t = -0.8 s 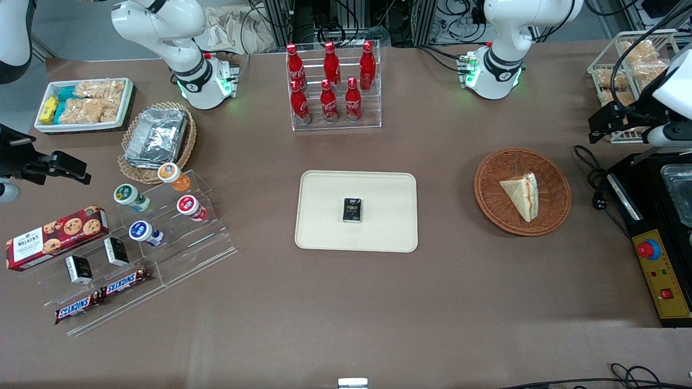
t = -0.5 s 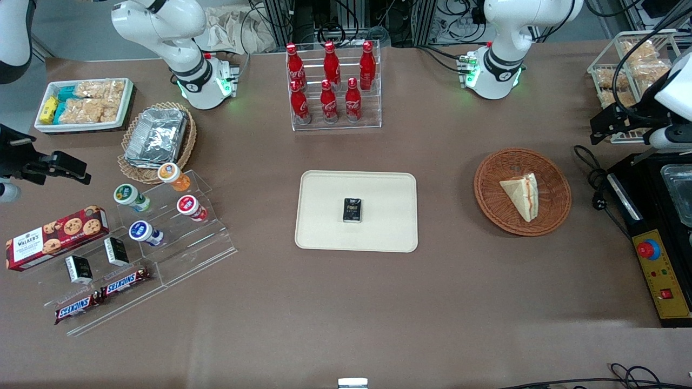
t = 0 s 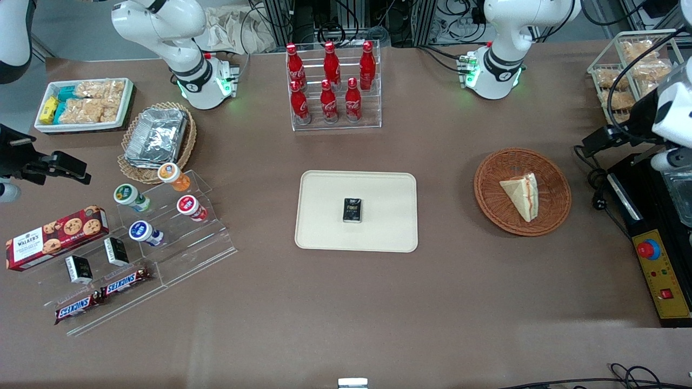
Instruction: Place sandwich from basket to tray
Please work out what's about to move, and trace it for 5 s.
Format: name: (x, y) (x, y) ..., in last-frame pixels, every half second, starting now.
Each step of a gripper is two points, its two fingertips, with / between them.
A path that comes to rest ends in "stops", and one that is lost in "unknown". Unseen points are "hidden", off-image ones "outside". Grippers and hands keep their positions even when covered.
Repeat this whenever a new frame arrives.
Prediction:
wrapped triangular sandwich: (522, 196) (522, 196) (522, 196) (522, 196) (522, 196) (522, 196) (526, 198) (547, 188) (578, 155) (523, 134) (471, 162)
right gripper: (584, 149)/(604, 149) (560, 172)/(580, 173) (538, 179)/(556, 183) (523, 187)/(540, 191) (512, 195)/(531, 198) (511, 196)/(528, 198) (518, 192)/(532, 194) (540, 180)/(554, 181) (573, 142)/(591, 141) (514, 111)/(534, 112) (462, 148)/(480, 150)

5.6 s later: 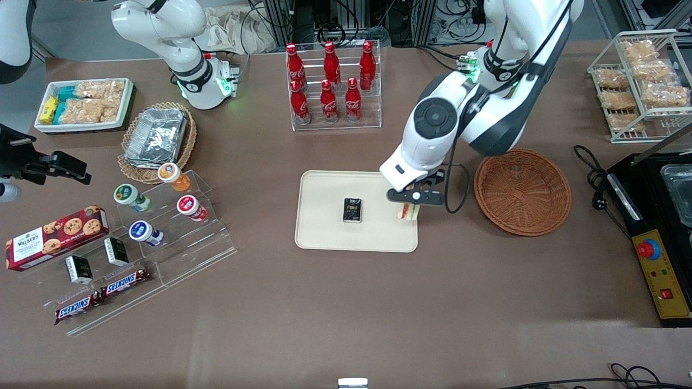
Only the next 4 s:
wrapped triangular sandwich: (410, 200) (405, 210) (403, 215) stops
right gripper: (402, 200)/(416, 201) (398, 209)/(412, 210) (397, 214)/(410, 215) (397, 217)/(410, 218) (394, 217)/(412, 218) (395, 213)/(416, 214) (435, 185)/(461, 186) (494, 149)/(522, 146) (557, 129)/(585, 123)

